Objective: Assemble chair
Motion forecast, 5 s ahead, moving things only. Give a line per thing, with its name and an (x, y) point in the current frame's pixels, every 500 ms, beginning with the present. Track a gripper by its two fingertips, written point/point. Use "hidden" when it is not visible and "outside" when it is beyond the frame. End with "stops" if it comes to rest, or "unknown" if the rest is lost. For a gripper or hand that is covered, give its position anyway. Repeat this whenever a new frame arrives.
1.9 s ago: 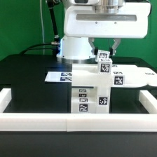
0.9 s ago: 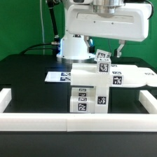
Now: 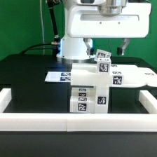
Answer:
gripper: (93, 55)/(117, 55) (94, 56)/(112, 54) (95, 57)/(109, 54) (97, 57)/(107, 55) (98, 56)/(105, 55) (97, 56)/(106, 55) (97, 56)/(107, 56) (97, 55)/(108, 56) (98, 55)/(108, 57) (101, 55)/(110, 57) (95, 54)/(117, 58)

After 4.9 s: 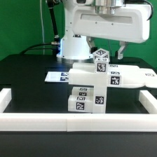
white cube-shaped chair nut: (101, 55) (101, 55) (102, 55) (102, 55) (103, 56) (103, 56) (103, 56) (102, 56) (101, 56) (102, 57) (104, 57)
gripper: (96, 54)/(115, 58) (94, 55)/(119, 57) (92, 56)/(117, 56) (93, 57)/(115, 55) (97, 57)/(110, 55) (98, 56)/(108, 56) (97, 56)/(107, 56) (97, 56)/(108, 56) (98, 56)/(108, 57) (99, 56)/(107, 57) (101, 56)/(108, 57)

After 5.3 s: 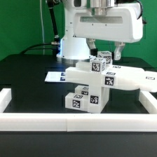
gripper: (97, 56)/(112, 59) (95, 56)/(118, 58) (94, 58)/(119, 57) (93, 58)/(117, 57) (100, 58)/(111, 57) (100, 58)/(111, 58) (100, 57)/(111, 58) (102, 57)/(111, 58) (104, 57)/(111, 59) (101, 57)/(114, 60) (98, 58)/(118, 61)

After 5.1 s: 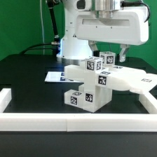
gripper: (98, 58)/(119, 61) (96, 59)/(121, 60) (95, 60)/(120, 59) (98, 60)/(116, 59) (102, 60)/(113, 60) (102, 60)/(113, 60) (103, 59)/(113, 60) (104, 59)/(112, 61) (106, 59)/(112, 61) (103, 58)/(116, 63) (100, 59)/(121, 62)

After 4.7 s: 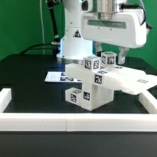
white cube-shaped chair nut: (108, 59) (108, 59) (108, 59) (109, 59) (109, 59) (109, 59) (109, 59) (110, 59) (112, 59) stops
gripper: (101, 58)/(119, 62) (99, 59)/(122, 61) (97, 60)/(122, 60) (101, 60)/(117, 60) (103, 60)/(114, 60) (104, 60)/(114, 61) (104, 60)/(114, 61) (107, 59)/(115, 61) (109, 59)/(115, 61) (104, 58)/(122, 62) (101, 59)/(125, 60)

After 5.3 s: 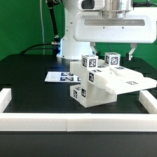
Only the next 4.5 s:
white cube-shaped chair nut: (112, 59) (112, 59) (112, 59) (112, 59) (114, 59) (115, 60) stops
gripper: (100, 59)/(125, 60) (101, 59)/(124, 60) (107, 59)/(118, 59) (107, 59)/(118, 60) (109, 58)/(118, 60) (111, 58)/(118, 60) (110, 57)/(121, 61) (106, 58)/(126, 61) (104, 59)/(128, 61) (103, 60)/(129, 60)

